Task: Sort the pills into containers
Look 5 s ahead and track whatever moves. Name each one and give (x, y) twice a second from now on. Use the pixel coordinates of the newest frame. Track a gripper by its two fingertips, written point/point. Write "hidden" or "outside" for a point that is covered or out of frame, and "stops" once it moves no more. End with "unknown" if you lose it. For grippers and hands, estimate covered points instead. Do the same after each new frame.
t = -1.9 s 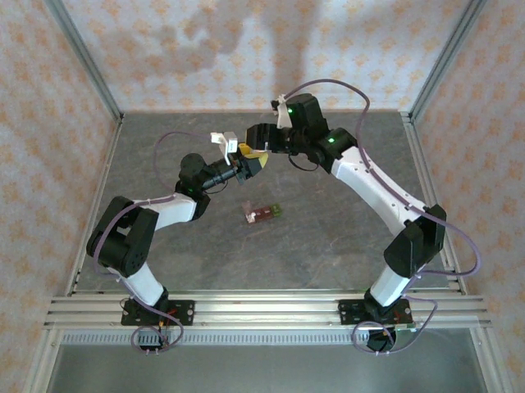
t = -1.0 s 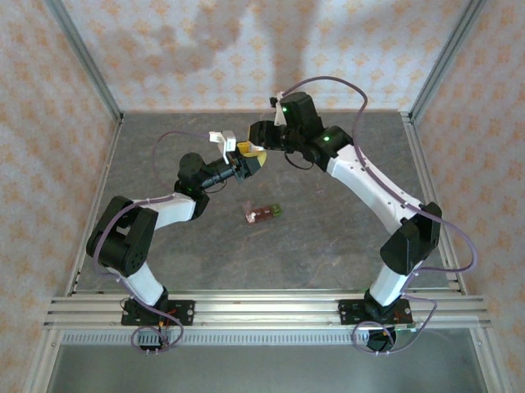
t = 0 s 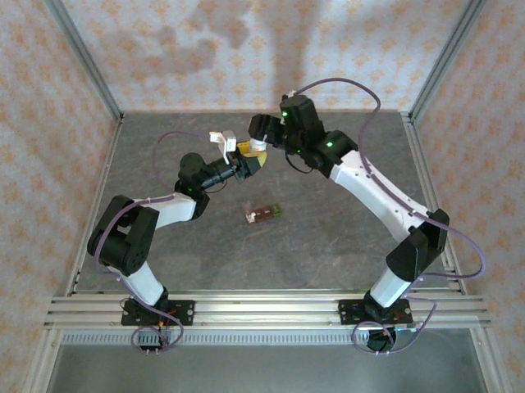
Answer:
white pill bottle with orange label: (257, 150) (256, 150) (255, 151) (265, 154) (280, 158) (301, 172) hidden hidden hidden hidden hidden
robot's left gripper: (259, 146)/(264, 152) (260, 146)/(264, 152) (259, 146)/(264, 152) (259, 146)/(264, 152) (253, 151)/(265, 166) (235, 154)/(252, 168) (224, 147)/(246, 159) (198, 147)/(226, 151) (194, 150)/(222, 153) (196, 163)/(223, 161) (195, 167)/(222, 164)
robot's right gripper: (254, 126)/(277, 132) (246, 134)/(265, 136) (249, 135)/(261, 136) (250, 134)/(260, 135) (264, 138)/(273, 140) (300, 155)/(308, 157) (308, 167)/(316, 169) (311, 177)/(319, 179) (307, 167)/(326, 174) (274, 177)/(294, 180) (266, 202)/(286, 205)

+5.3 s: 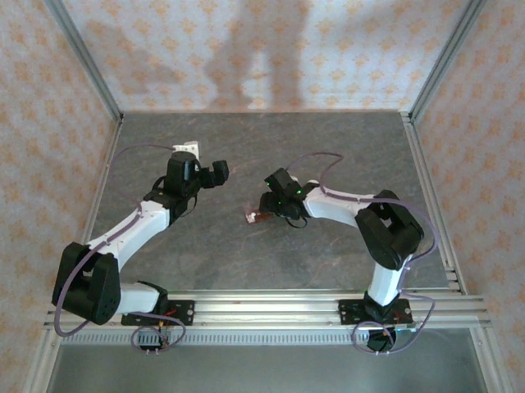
red and green pill organizer: (263, 214) (258, 214) (255, 215) (252, 216) stops
robot's left gripper: (194, 167)/(222, 164) (194, 168)/(221, 165) (192, 169)/(219, 165) (195, 174)/(222, 171) (203, 184)/(229, 182) (208, 190)/(225, 189) (218, 196)/(222, 195) (229, 201)/(230, 201) (232, 206)/(232, 206) (234, 214)/(235, 214) (238, 218)/(239, 218)
robot's right gripper: (266, 206)/(286, 210) (258, 201)/(276, 207) (251, 204)/(269, 209) (251, 195)/(268, 196) (256, 204)/(273, 204) (256, 211)/(271, 210) stops

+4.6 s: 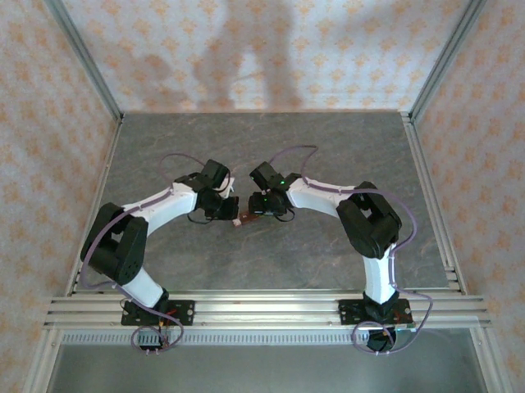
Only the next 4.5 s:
robot's left gripper: (235, 216)/(236, 216) (239, 218)/(239, 218) (238, 223)/(238, 223) (238, 224)/(238, 224) (233, 205)/(244, 205) (195, 159)/(225, 159) (151, 170)/(184, 166) (157, 185)/(188, 185) (162, 186)/(191, 186) (159, 180)/(188, 179)
robot's right gripper: (255, 210)/(269, 210) (255, 210)/(269, 210) (255, 210)/(269, 210) (255, 210)/(268, 210) (253, 202)/(272, 203) (295, 137)/(325, 146) (374, 158)/(402, 176) (371, 179)/(399, 193) (373, 184)/(400, 197) (362, 179)/(389, 188)

